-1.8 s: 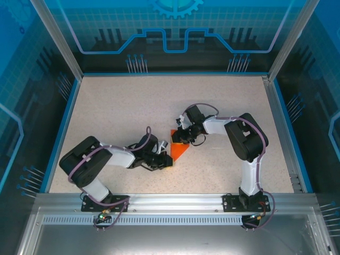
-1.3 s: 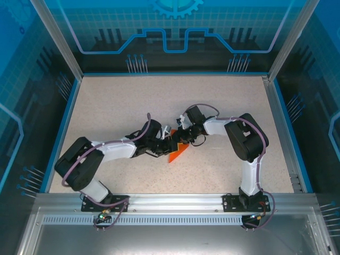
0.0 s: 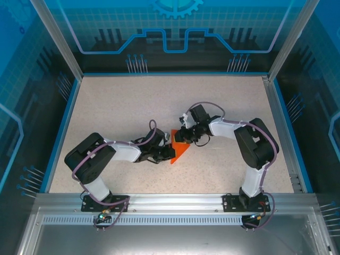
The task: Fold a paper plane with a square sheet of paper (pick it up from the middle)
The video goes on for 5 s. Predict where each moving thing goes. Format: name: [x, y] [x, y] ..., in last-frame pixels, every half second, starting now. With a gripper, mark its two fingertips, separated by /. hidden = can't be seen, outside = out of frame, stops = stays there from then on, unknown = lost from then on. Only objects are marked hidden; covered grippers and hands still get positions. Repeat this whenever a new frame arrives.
robot's right gripper: [174, 141]/[176, 141] [174, 145]/[176, 145] [177, 135]/[179, 136] [183, 125]/[185, 126] [175, 137]/[177, 137] [177, 138]/[179, 138] [182, 130]/[184, 131] [185, 121]/[187, 122] [173, 138]/[175, 139] [174, 138]/[175, 138] [176, 142]/[178, 143]

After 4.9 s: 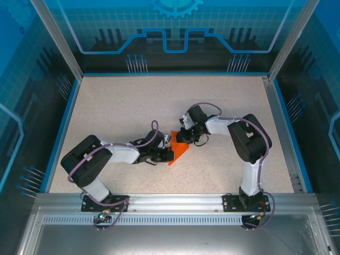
robot's left gripper: [173, 158]/[173, 158] [164, 162]/[168, 161] [171, 158]/[173, 157] [168, 162]/[170, 161] [167, 150]/[170, 149] [170, 147]/[172, 146] [170, 150]/[172, 150] stops
robot's right gripper: [177, 142]/[178, 142] [176, 143]/[177, 143] [176, 142]/[177, 143] [175, 142]/[177, 142] [176, 139]/[179, 140] [186, 139]/[192, 140] [186, 146]/[192, 148] [186, 148]/[191, 150] [186, 147]/[191, 149] [186, 147]/[191, 149] [183, 143]/[188, 145]

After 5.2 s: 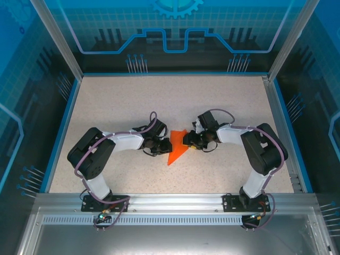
robot's right gripper: [183, 144]/[188, 146] [183, 141]/[189, 143] [180, 140]/[186, 142] [188, 143]/[196, 146] [184, 146]/[190, 149] [184, 145]/[188, 148] [179, 142]/[185, 147] [174, 142]/[180, 146] [174, 148]/[180, 152] [174, 144]/[180, 147] [174, 145]/[176, 146]

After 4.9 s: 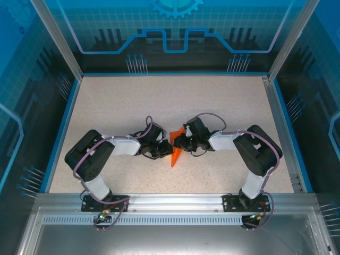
orange folded paper: [177, 145] [176, 141] [177, 143] [178, 144] [177, 146] [170, 148] [167, 149] [164, 147] [165, 147] [169, 148] [169, 148]
robot's left gripper: [171, 154]/[173, 153] [168, 152]/[171, 151] [158, 148]/[161, 147] [148, 144]/[152, 142] [140, 147]/[145, 145] [141, 148]/[147, 144] [151, 154]/[157, 151] [153, 153]/[159, 149] [153, 150]/[159, 147] stops
robot's right gripper: [174, 145]/[177, 146] [175, 142]/[175, 142] [195, 126]/[195, 126] [195, 131]/[196, 130] [174, 146]/[179, 143] [160, 144]/[174, 139] [171, 148]/[178, 148] [168, 145]/[174, 145] [168, 142]/[171, 142] [177, 142]/[182, 143] [170, 147]/[172, 146]

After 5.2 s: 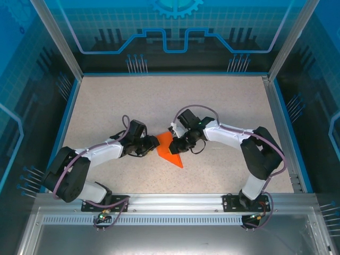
orange folded paper: [168, 148] [170, 148] [171, 147] [171, 145] [173, 143] stops
robot's left gripper: [152, 149]/[158, 145] [155, 150]/[161, 146] [161, 149]/[167, 144] [166, 145]/[168, 143] [168, 141]/[168, 141] [167, 143]/[167, 143] [167, 143]/[167, 143] [167, 143]/[167, 143] [167, 143]/[167, 143] [165, 143]/[167, 142] [152, 135]/[160, 129]
robot's right gripper: [171, 153]/[172, 153] [176, 150]/[178, 149] [177, 149]/[178, 149] [177, 148]/[178, 149] [183, 143]/[187, 142] [174, 161]/[178, 154] [171, 155]/[173, 150] [171, 152]/[174, 146] [172, 150]/[174, 146] [173, 147]/[173, 147] [174, 146]/[174, 146]

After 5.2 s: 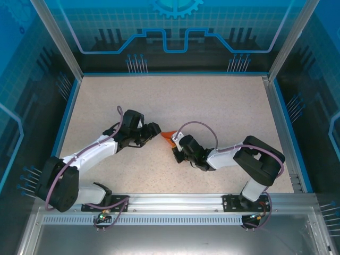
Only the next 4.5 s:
robot's left gripper: [151, 138]/[159, 131] [158, 146]/[167, 138] [164, 142]/[167, 140] [163, 144]/[163, 144] [162, 143]/[163, 142] [149, 143]/[157, 135] [153, 141]/[160, 135] [159, 141]/[168, 132] [161, 142]/[165, 139] [163, 139]/[163, 139]
robot's right gripper: [174, 147]/[174, 147] [173, 149]/[173, 149] [172, 151]/[173, 150] [174, 155]/[176, 151] [176, 151]/[176, 151] [175, 149]/[175, 149] [175, 148]/[175, 148] [174, 147]/[174, 147] [174, 149]/[175, 148] [173, 152]/[177, 147]

